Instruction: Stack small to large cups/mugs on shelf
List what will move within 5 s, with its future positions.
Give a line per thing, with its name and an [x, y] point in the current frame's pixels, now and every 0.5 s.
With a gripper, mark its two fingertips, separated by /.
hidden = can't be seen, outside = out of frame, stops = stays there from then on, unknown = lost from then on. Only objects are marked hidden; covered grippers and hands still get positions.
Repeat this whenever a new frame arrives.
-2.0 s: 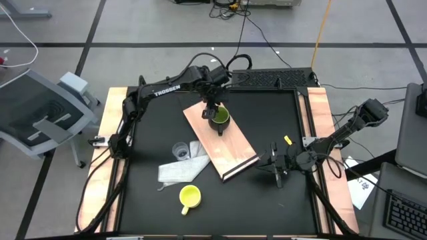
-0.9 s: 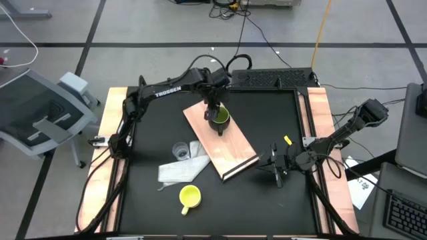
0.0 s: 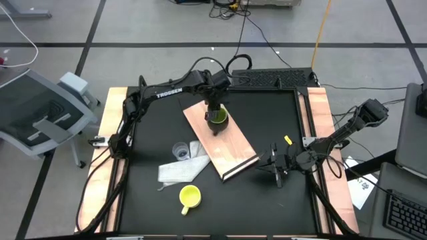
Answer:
dark mug with green interior: [218, 120] [216, 122] [213, 127] stops
left gripper: [210, 120]/[217, 116] [209, 122]/[216, 118] [206, 127]/[213, 123] [205, 127]/[212, 124] [204, 127]/[212, 124] [204, 128]/[212, 124] [202, 126]/[212, 121] [185, 118]/[199, 115] [172, 121]/[181, 119] [168, 126]/[171, 124] [168, 129]/[169, 127]

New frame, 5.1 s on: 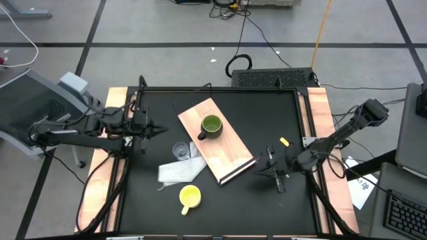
left gripper: [168, 130]/[169, 128] [168, 130]/[169, 128] [168, 129]/[168, 127] [167, 129]/[167, 127] [154, 125]/[155, 123] [157, 126]/[157, 124] stops
right gripper: [254, 174]/[254, 172] [248, 141]/[248, 139] [232, 118]/[231, 116] [223, 108]/[222, 106] [224, 108]/[222, 106] [221, 111]/[220, 109] [218, 110]/[215, 107] [217, 115]/[213, 111] [219, 123]/[211, 118] [220, 125]/[212, 121] [219, 125]/[213, 122]

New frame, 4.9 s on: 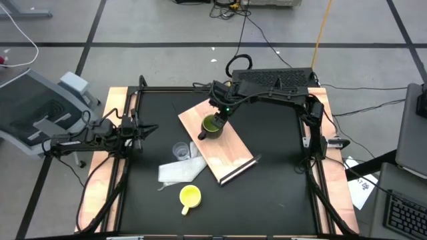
dark mug with green interior: [211, 127] [210, 129] [213, 120] [215, 111] [214, 110] [211, 113] [211, 113] [209, 113] [208, 114] [207, 115] [205, 116]
right gripper: [220, 125]/[213, 122] [218, 123]/[215, 121] [220, 115]/[217, 113] [222, 106]/[219, 105] [221, 106]/[218, 105] [218, 109]/[216, 108] [218, 110]/[215, 109] [217, 111]/[214, 109] [215, 112]/[212, 110] [213, 114]/[210, 112] [211, 116]/[208, 114]

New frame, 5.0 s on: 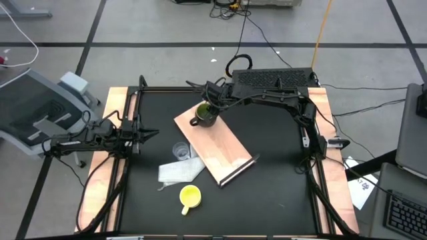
right gripper: [211, 116]/[208, 114] [211, 116]/[208, 113] [211, 117]/[206, 113] [212, 117]/[204, 112] [213, 116]/[204, 110] [223, 117]/[215, 111] [241, 125]/[238, 116] [243, 127]/[242, 121] [240, 132]/[240, 128] [239, 131]/[239, 129] [239, 134]/[239, 132]

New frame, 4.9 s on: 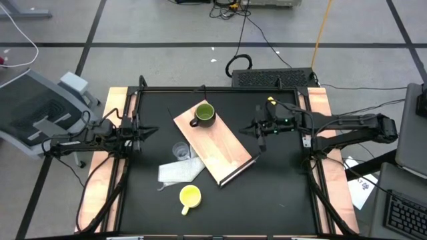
left gripper: [159, 129]/[159, 127] [159, 129]/[159, 127] [159, 129]/[159, 127] [159, 129]/[159, 127] [159, 130]/[159, 128] [159, 130]/[159, 128] [159, 130]/[159, 128] [159, 130]/[159, 128] [157, 125]/[157, 123] [163, 133]/[163, 130] [168, 141]/[169, 138]
right gripper: [239, 132]/[239, 130] [242, 142]/[242, 140] [245, 152]/[245, 150] [249, 157]/[249, 155] [251, 158]/[251, 157] [253, 161]/[253, 160] [254, 163]/[254, 161] [257, 169]/[257, 167] [263, 174]/[263, 172] stops

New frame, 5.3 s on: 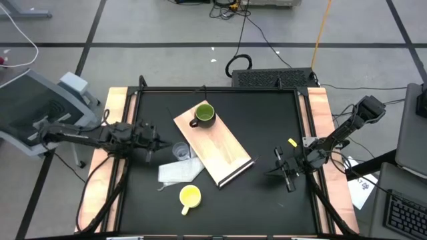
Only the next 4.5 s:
yellow mug: [190, 197] [190, 197] [190, 197] [190, 197] [190, 197] [190, 197] [190, 198] [190, 197] [190, 187] [188, 177]
left gripper: [171, 145]/[172, 143] [178, 156]/[180, 153] [182, 167]/[185, 163] [184, 179]/[190, 174] [184, 191]/[192, 184] [182, 197]/[192, 190] [182, 196]/[190, 191] [183, 191]/[186, 189] [182, 181]/[184, 179] [180, 170]/[183, 168]

